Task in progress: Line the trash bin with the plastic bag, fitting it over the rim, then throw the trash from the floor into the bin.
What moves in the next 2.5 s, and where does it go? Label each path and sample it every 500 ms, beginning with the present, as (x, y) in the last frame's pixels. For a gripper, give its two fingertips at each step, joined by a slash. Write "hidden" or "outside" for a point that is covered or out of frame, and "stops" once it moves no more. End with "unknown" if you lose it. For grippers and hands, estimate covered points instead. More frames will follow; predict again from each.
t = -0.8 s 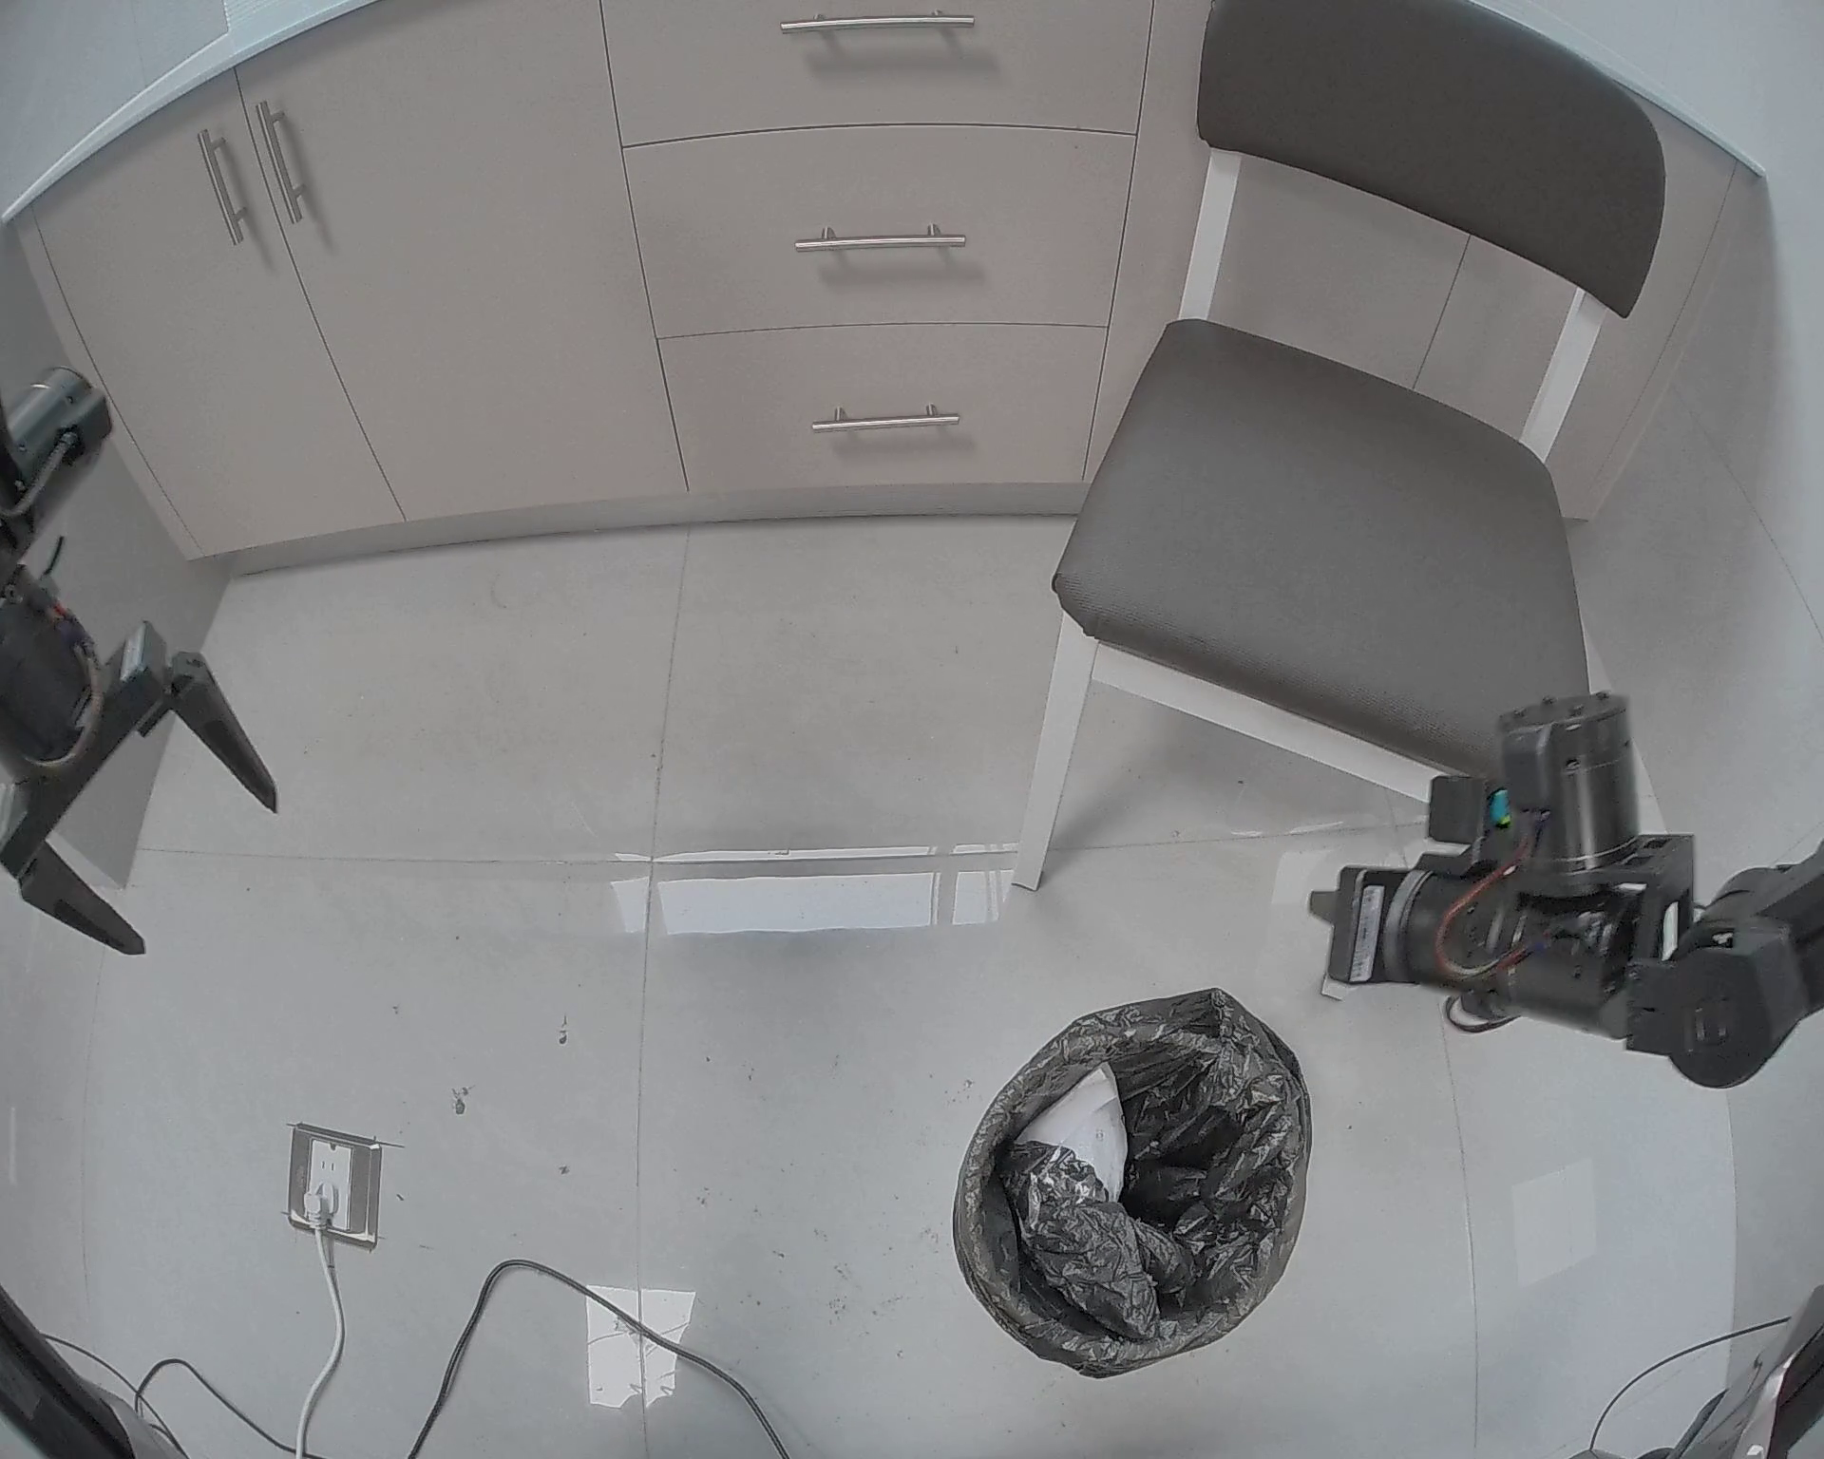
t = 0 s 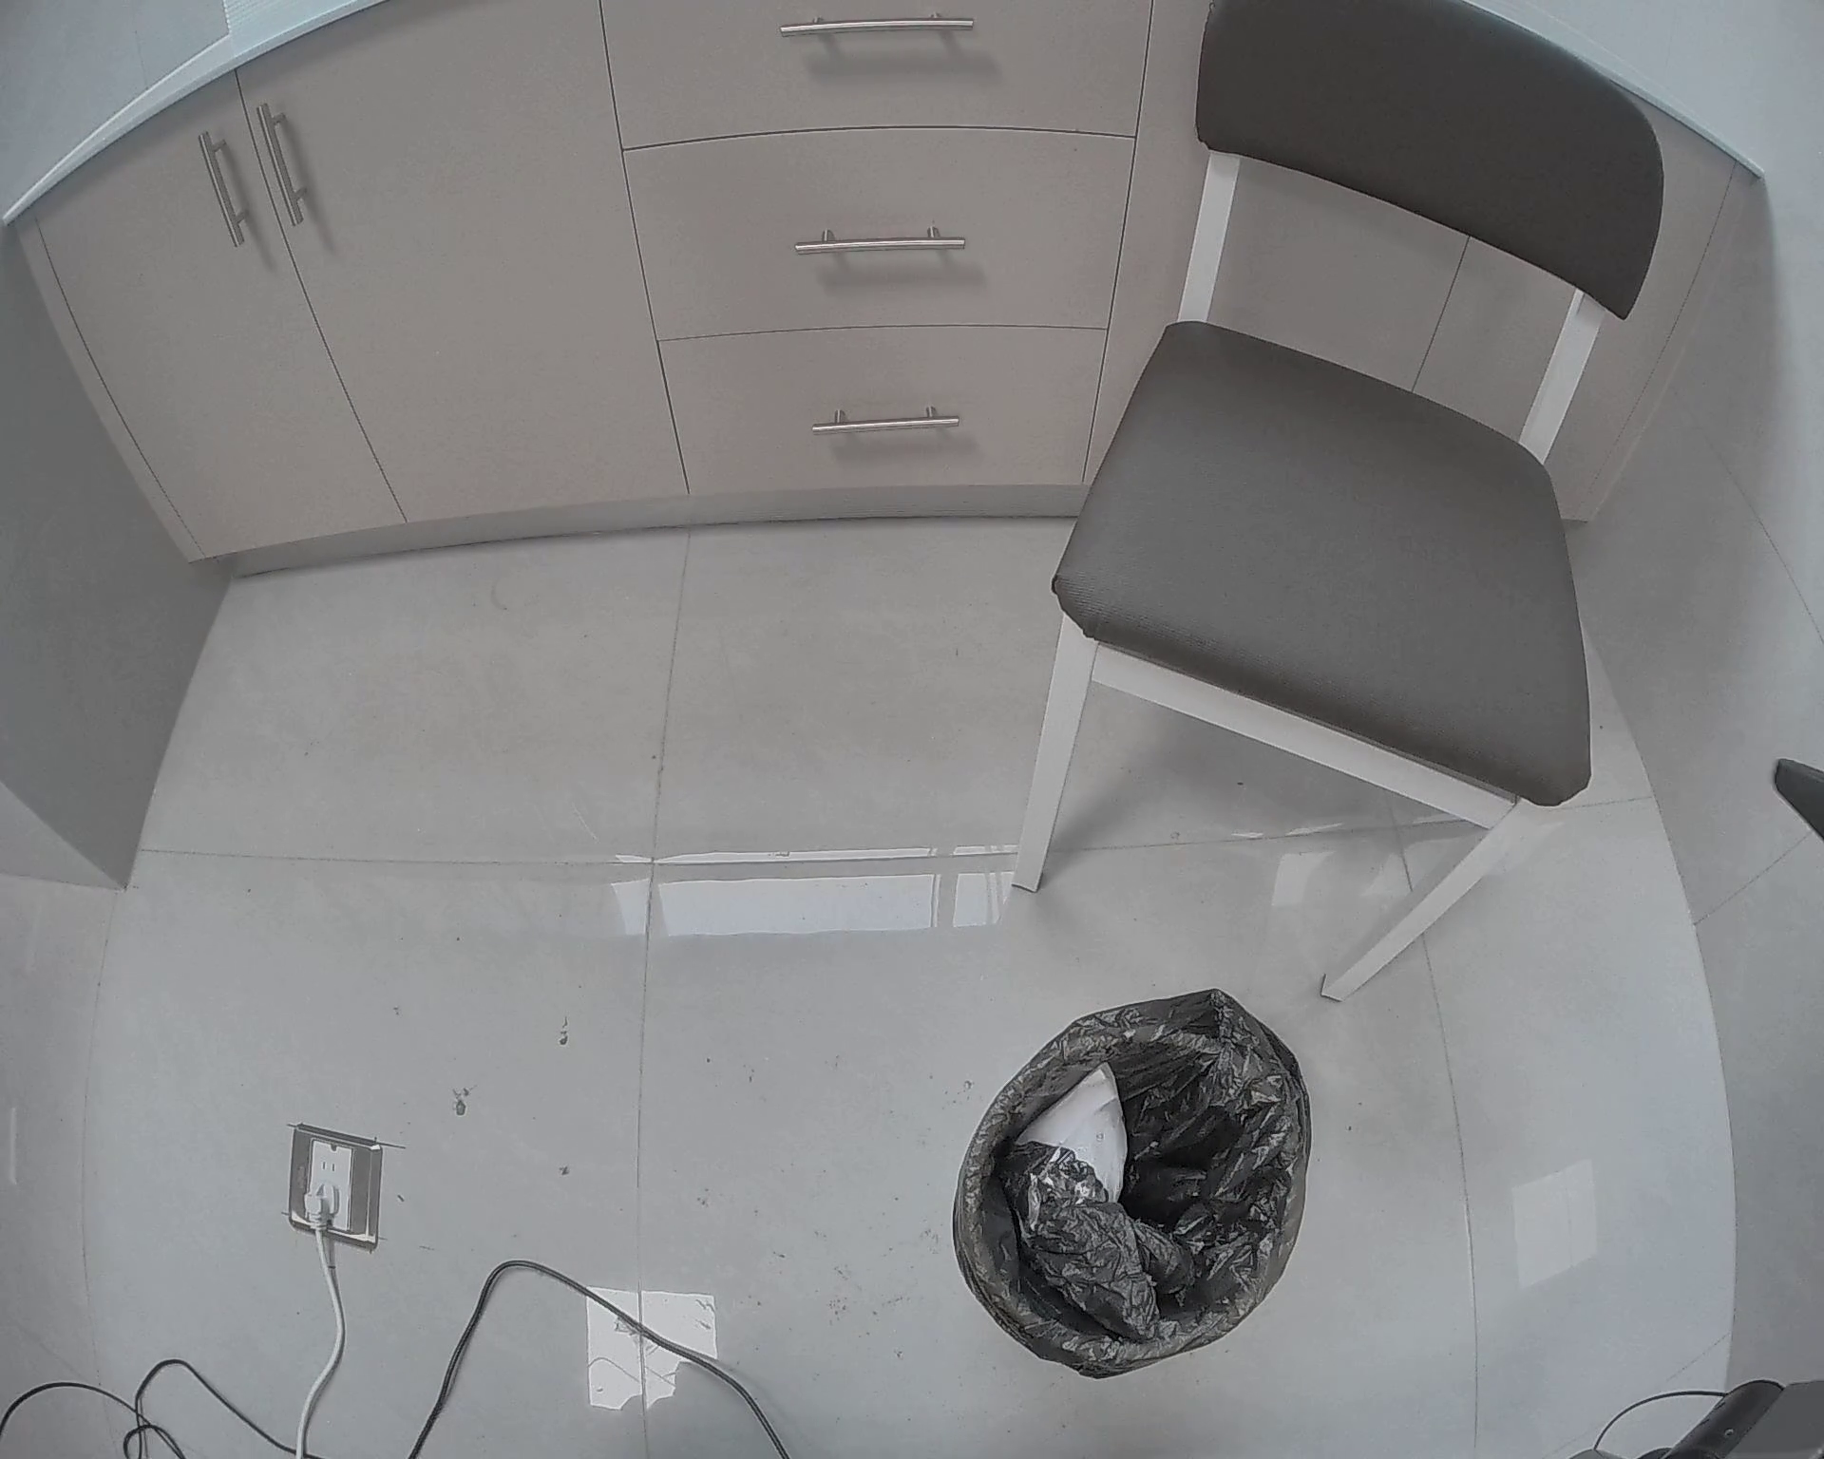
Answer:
robot's left gripper: outside outside outside/(47, 1266) (77, 1219)/(209, 1290) stops
robot's right gripper: (1785, 766)/(1788, 766) outside outside outside (1789, 1162)/(1792, 1160) (1785, 1177)/(1788, 1176)

